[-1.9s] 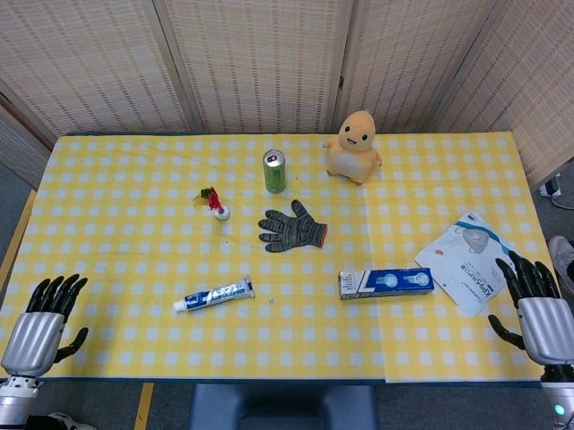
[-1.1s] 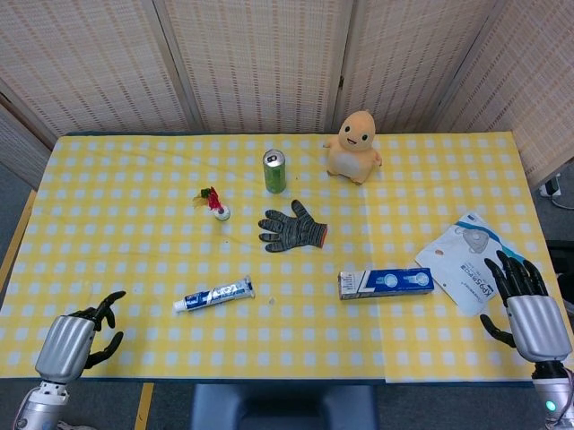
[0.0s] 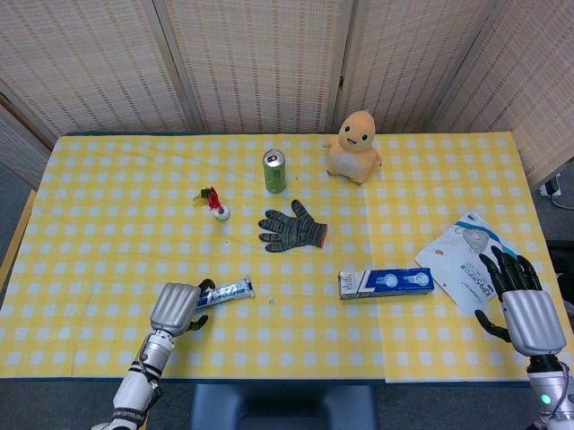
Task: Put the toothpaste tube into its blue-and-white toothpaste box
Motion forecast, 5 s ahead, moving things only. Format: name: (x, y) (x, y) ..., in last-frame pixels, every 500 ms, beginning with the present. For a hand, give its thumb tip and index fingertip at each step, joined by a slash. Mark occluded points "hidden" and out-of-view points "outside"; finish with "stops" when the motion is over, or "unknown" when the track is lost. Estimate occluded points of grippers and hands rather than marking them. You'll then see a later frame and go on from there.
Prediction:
blue-and-white toothpaste tube: (215, 295) (215, 295) (216, 295) (218, 296) (218, 290) (247, 294) (229, 294) (228, 289) (219, 286) (220, 282) (227, 274)
blue-and-white toothpaste box: (386, 283) (386, 283) (386, 283) (386, 283) (386, 283) (386, 283) (386, 283) (386, 283) (385, 283) (381, 278) (368, 268)
left robot hand: (206, 317)/(213, 287) (228, 311)/(234, 283) (229, 303)/(233, 282) (235, 302)/(239, 284) (233, 297)/(236, 280) (239, 302)/(237, 278) (231, 303)/(228, 280) (218, 300)/(213, 273) (213, 298)/(208, 274) (215, 294)/(210, 270) (221, 286)/(215, 261)
right robot hand: (477, 312)/(481, 255) (489, 307)/(498, 250) (493, 305)/(503, 248) (495, 305)/(505, 248) (491, 308)/(500, 250) (472, 305)/(474, 248) (439, 296)/(434, 243) (406, 296)/(397, 250) (396, 296)/(387, 261) (390, 292)/(385, 265) (378, 282)/(376, 254)

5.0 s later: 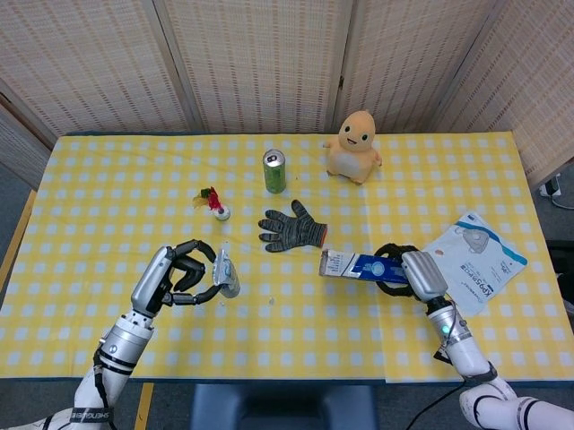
blue-and-white toothpaste tube: (227, 274) (241, 262) (255, 261) (262, 255) (269, 250) (272, 248) (272, 244) (273, 240) (282, 254) hidden hidden
blue-and-white toothpaste box: (368, 268) (336, 264) (305, 269) (291, 275) (289, 277) (285, 281) (283, 281) (291, 270) (291, 271) (295, 265) (305, 271)
left robot hand: (221, 286)/(215, 261) (236, 272)/(231, 247) (251, 273)/(246, 246) (261, 263)/(257, 238) (268, 256)/(263, 231) (272, 253)/(266, 228) (271, 249)/(264, 223) (265, 245)/(256, 219) (276, 260)/(268, 234) (285, 266)/(266, 191) (251, 257)/(241, 201)
right robot hand: (378, 282)/(376, 254) (345, 281)/(346, 251) (315, 285)/(313, 256) (301, 292)/(299, 261) (300, 294)/(297, 262) (295, 296)/(292, 264) (292, 296)/(290, 263) (299, 288)/(299, 255) (300, 288)/(299, 254) (302, 288)/(303, 253) (312, 289)/(309, 256)

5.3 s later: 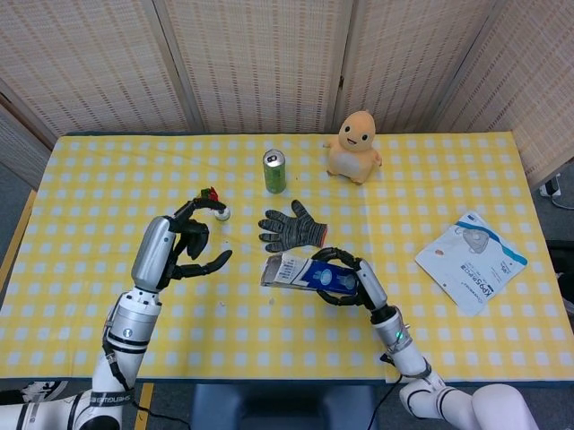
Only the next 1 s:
blue-and-white toothpaste box: (310, 275) (356, 281) (369, 293)
left robot hand: (231, 252)/(225, 208) (155, 267)/(153, 229) (107, 278)/(102, 236)
right robot hand: (318, 290)/(313, 258) (364, 295)/(360, 264) (376, 306)/(372, 277)

